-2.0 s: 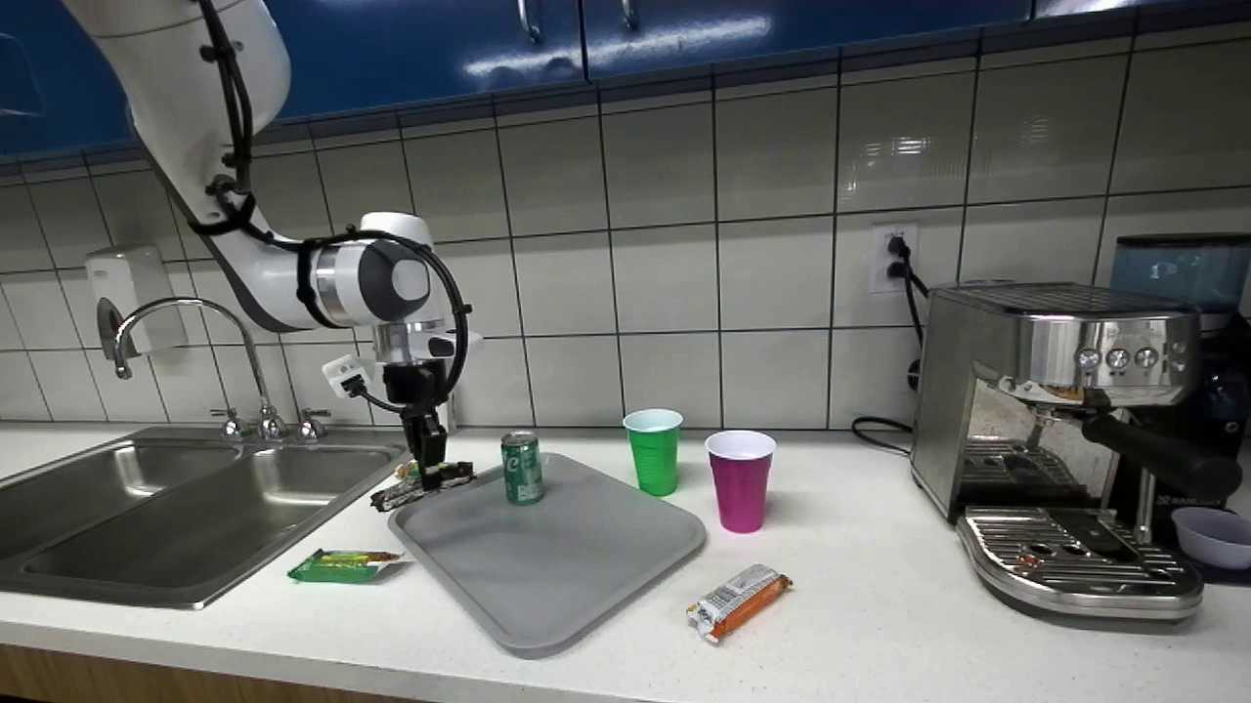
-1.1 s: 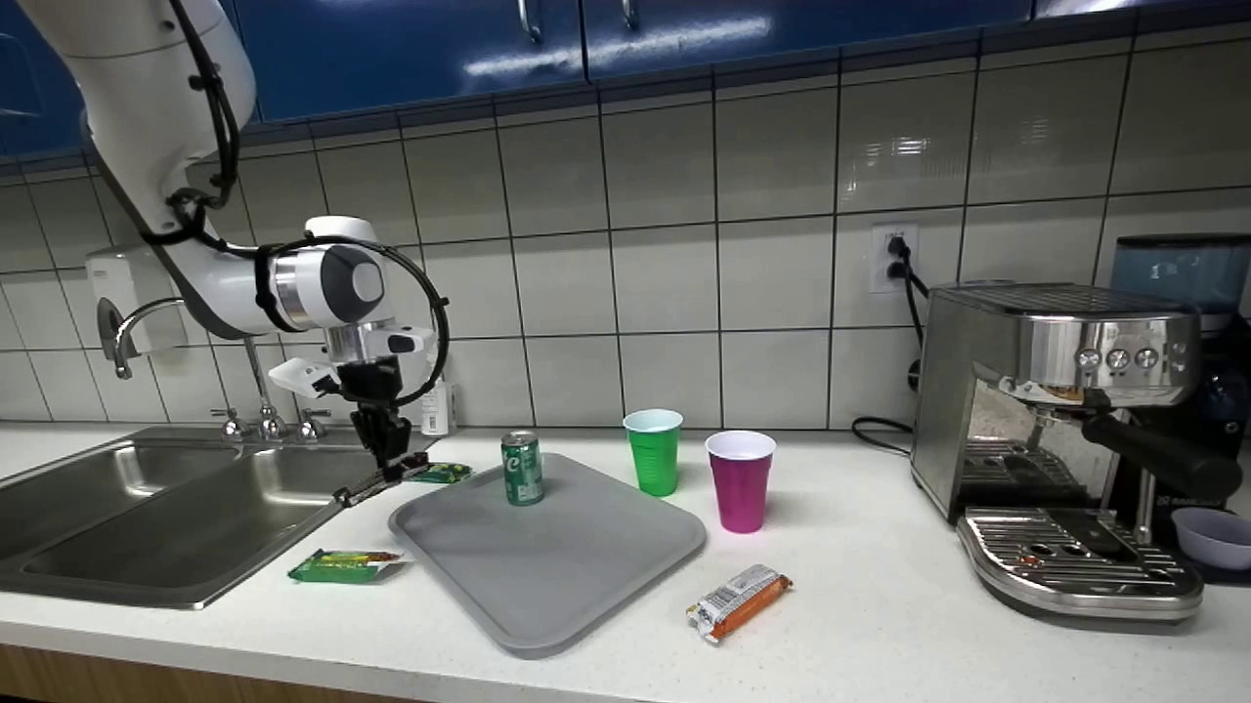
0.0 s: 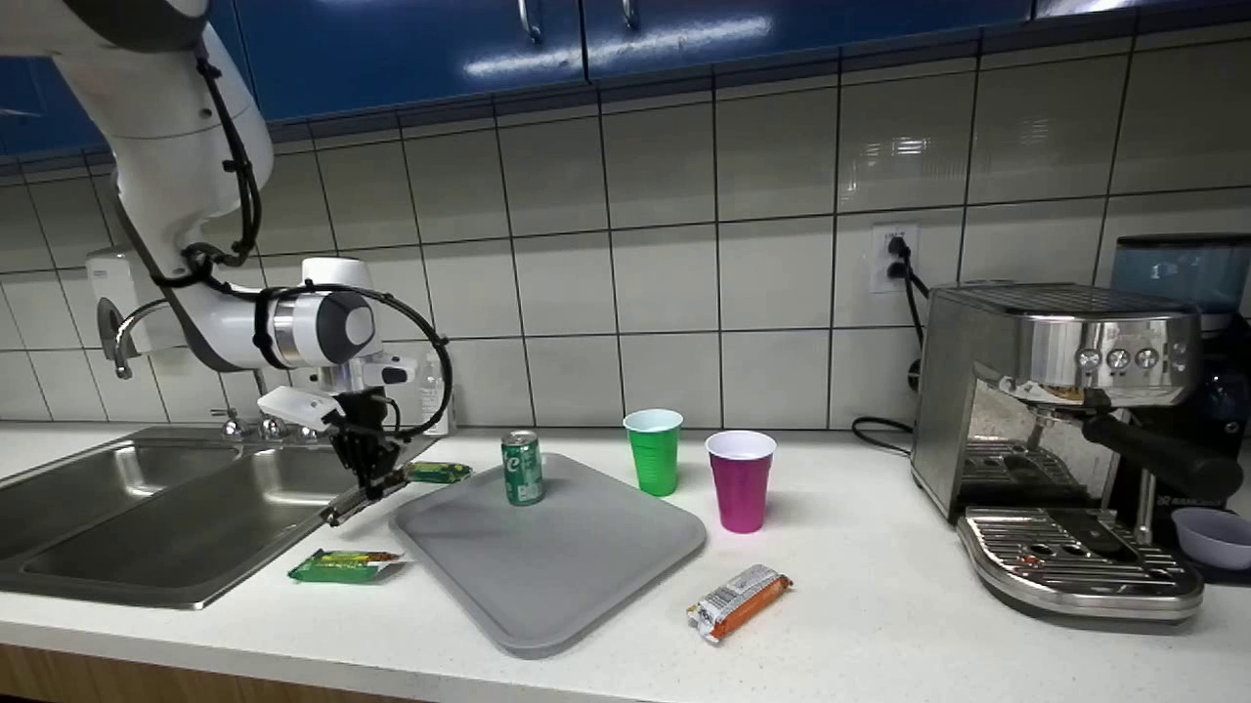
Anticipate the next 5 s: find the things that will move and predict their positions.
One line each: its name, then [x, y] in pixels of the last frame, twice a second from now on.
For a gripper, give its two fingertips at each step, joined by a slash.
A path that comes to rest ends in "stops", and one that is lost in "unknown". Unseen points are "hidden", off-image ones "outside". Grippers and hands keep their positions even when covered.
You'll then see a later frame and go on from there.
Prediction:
gripper: [376, 497]/[370, 495] [381, 503]/[368, 499] [397, 489]/[363, 477] [418, 473]/[382, 460] [418, 474]/[382, 460] [414, 480]/[383, 463] [408, 474]/[390, 453] [404, 471]/[399, 449] [415, 466]/[417, 446] [418, 477]/[424, 458] [423, 481]/[430, 462]

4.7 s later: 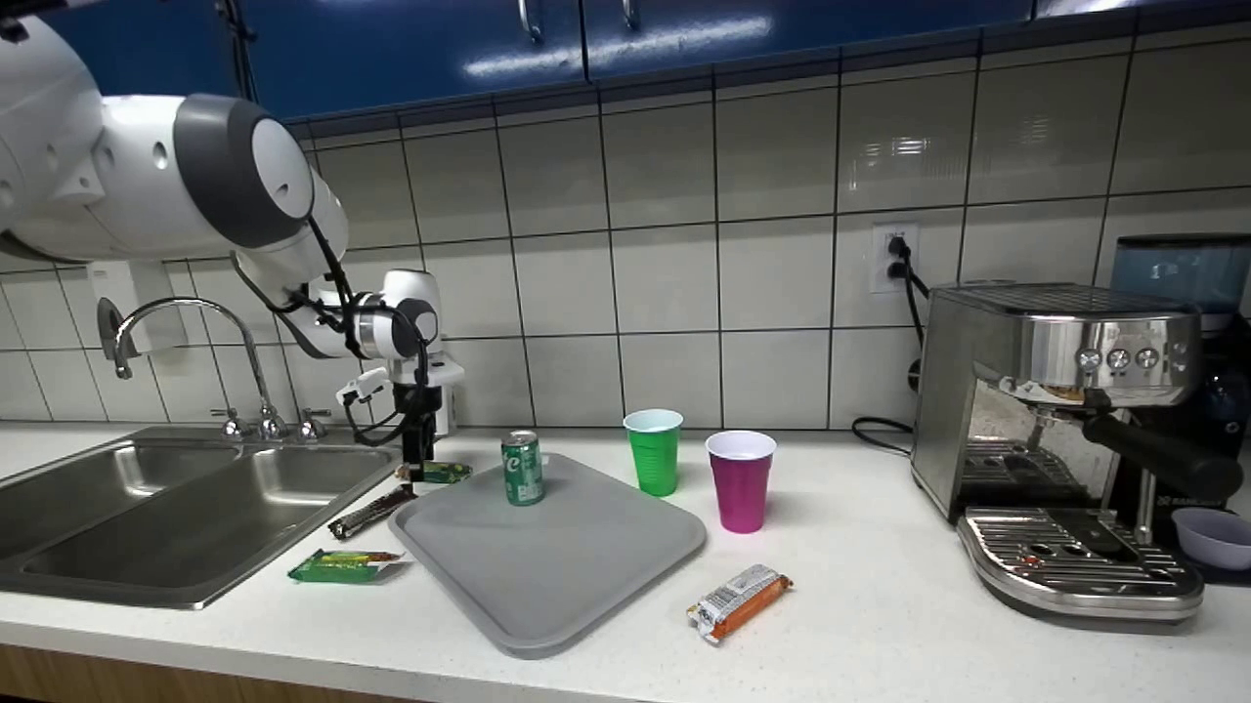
green granola bar: [434, 473] [434, 473] [432, 473] [432, 468] [433, 457] [434, 457] [438, 469] [448, 483] [448, 496] [448, 503] [448, 511]
gripper: [420, 481]/[427, 461] [424, 481]/[431, 462] [428, 478]/[431, 470] [428, 475]/[431, 467] [432, 461]/[433, 453] [433, 461]/[433, 453] [437, 474]/[434, 466] [446, 489]/[442, 480] [445, 502]/[441, 493] [448, 508]/[442, 494] [451, 514]/[442, 494]

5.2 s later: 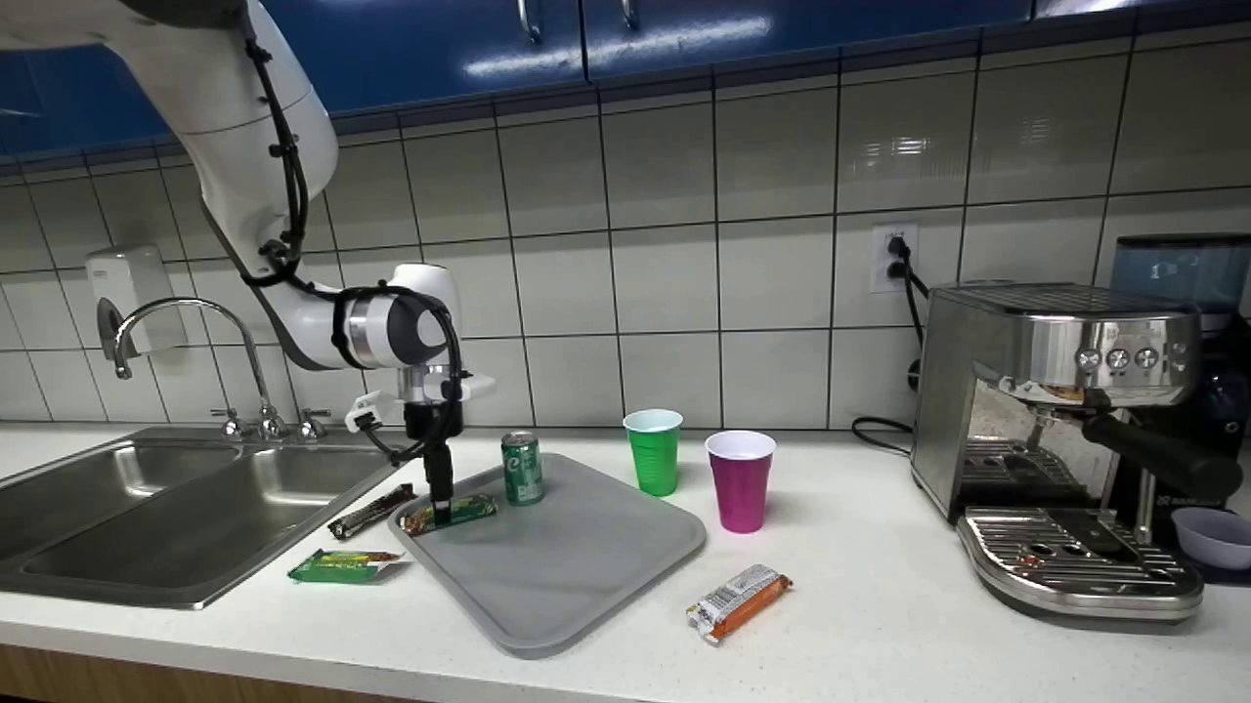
green granola bar: [346, 566] [346, 566] [346, 566] [346, 566] [346, 566] [346, 566] [346, 566] [341, 569] [341, 569] [351, 554] [379, 533]
gripper: [446, 522]/[437, 502] [417, 526]/[412, 504] [359, 539]/[366, 512] [330, 544]/[345, 513] [330, 548]/[345, 518] [328, 564]/[344, 533] [324, 575]/[342, 542] [329, 581]/[345, 554] [333, 582]/[342, 567] [347, 563]/[356, 549] [374, 542]/[383, 527]

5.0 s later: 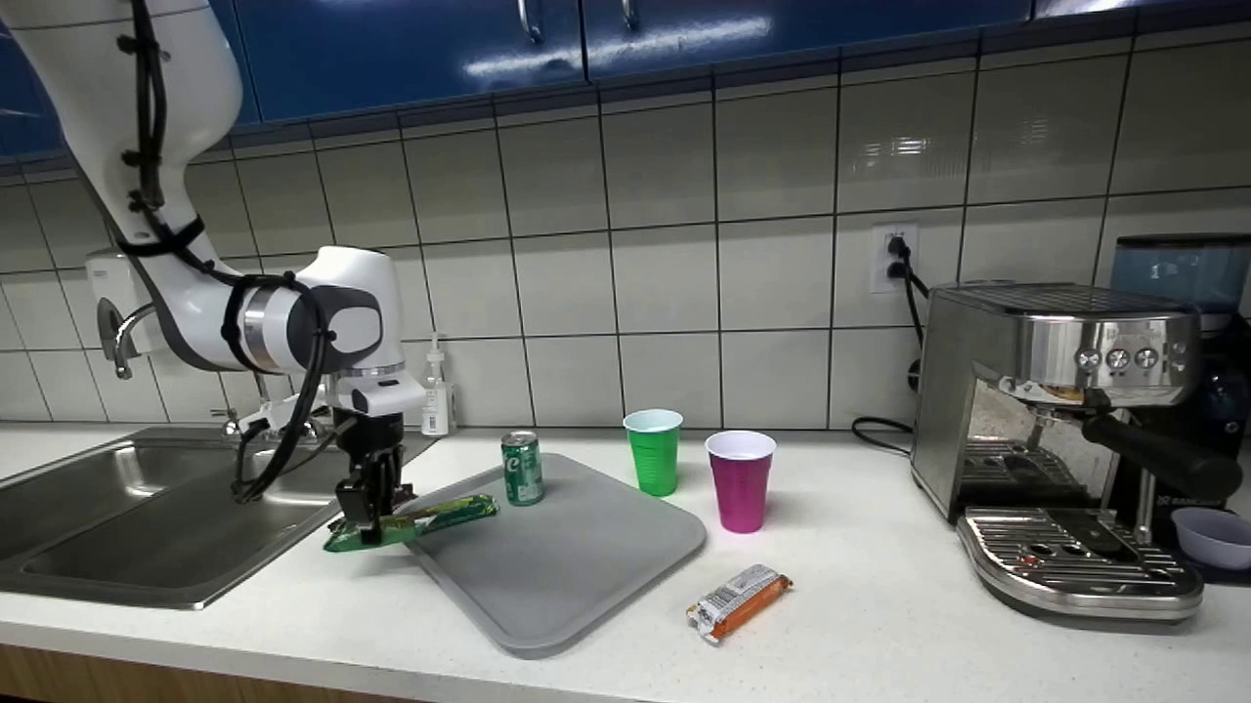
green granola bar: [379, 533] [412, 529] [440, 528] [466, 527] [479, 531] [489, 537] stops
gripper: [374, 542]/[383, 527] [406, 539]/[416, 524] [431, 534]/[444, 519] [460, 537]/[474, 524] [470, 542]/[484, 528] [467, 545]/[496, 519] [466, 535]/[504, 504] [481, 516]/[520, 485] [490, 503]/[528, 473] stops

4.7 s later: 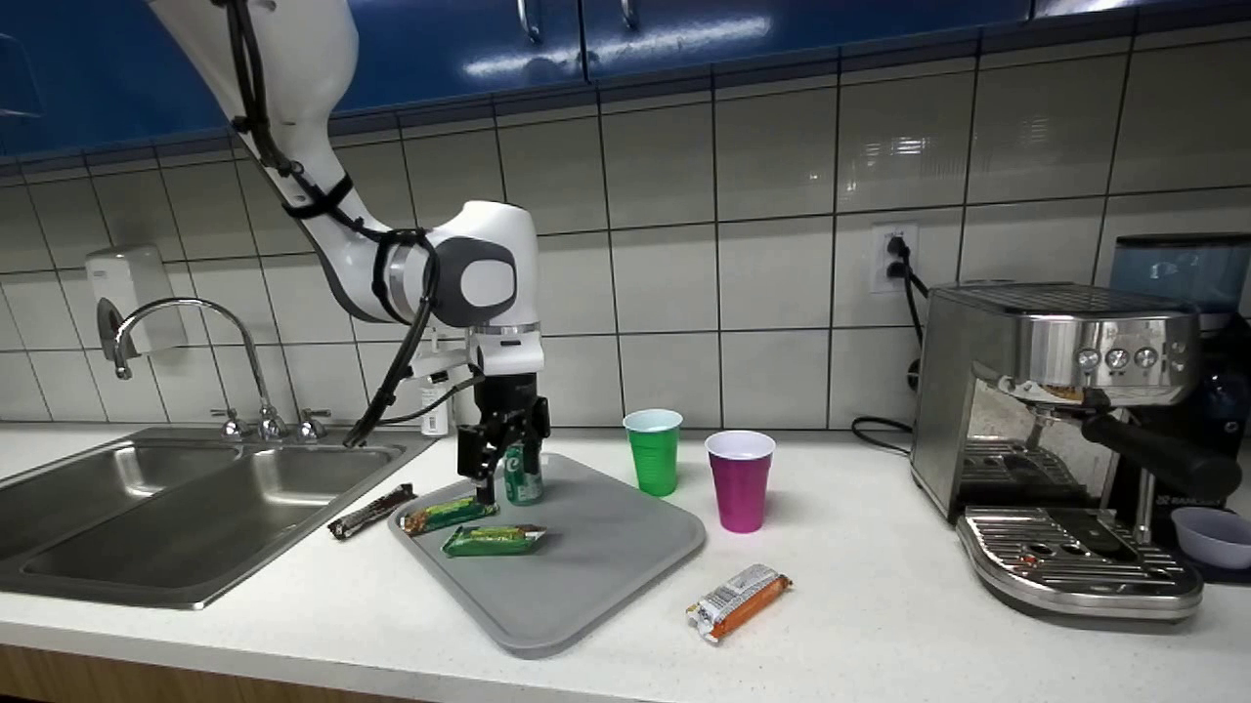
green plastic cup: [653, 451] [653, 451] [653, 451] [653, 451] [653, 451] [653, 451] [653, 451] [653, 451] [657, 451] [665, 446] [669, 428]
gripper: [490, 503]/[529, 474] [495, 499]/[532, 469] [524, 478]/[559, 447] [567, 456]/[598, 426] [599, 442]/[628, 412] [622, 440]/[652, 410] [625, 451]/[655, 422] [628, 460]/[655, 434] [640, 456]/[649, 447] [652, 446]/[652, 446] [659, 429]/[659, 429]

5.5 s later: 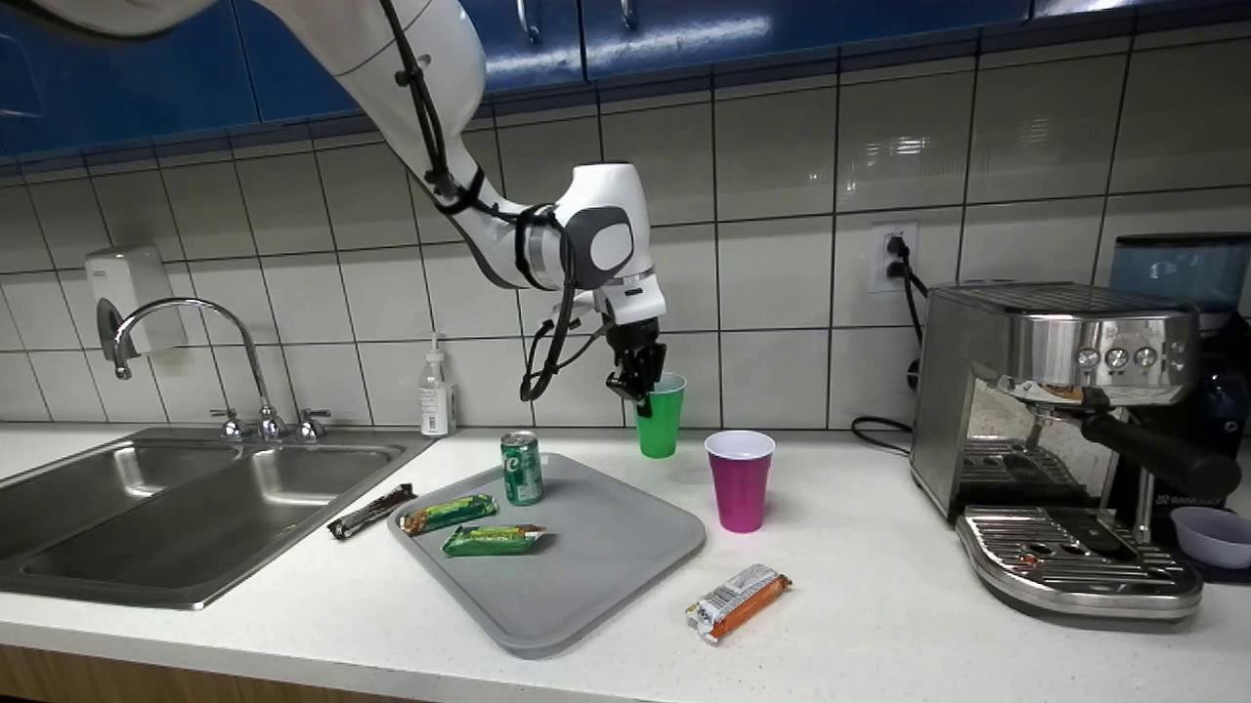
green plastic cup: [657, 414] [631, 424] [612, 439] [599, 461] [595, 475] [597, 483] stops
gripper: [647, 417]/[648, 416] [624, 423]/[624, 423] [604, 438]/[605, 437] [593, 459]/[594, 458] [589, 474]/[589, 473] [589, 479]/[591, 474] [583, 476]/[596, 451] [580, 449]/[597, 414] [568, 439]/[584, 404] [538, 453]/[557, 414] [503, 466]/[517, 424]

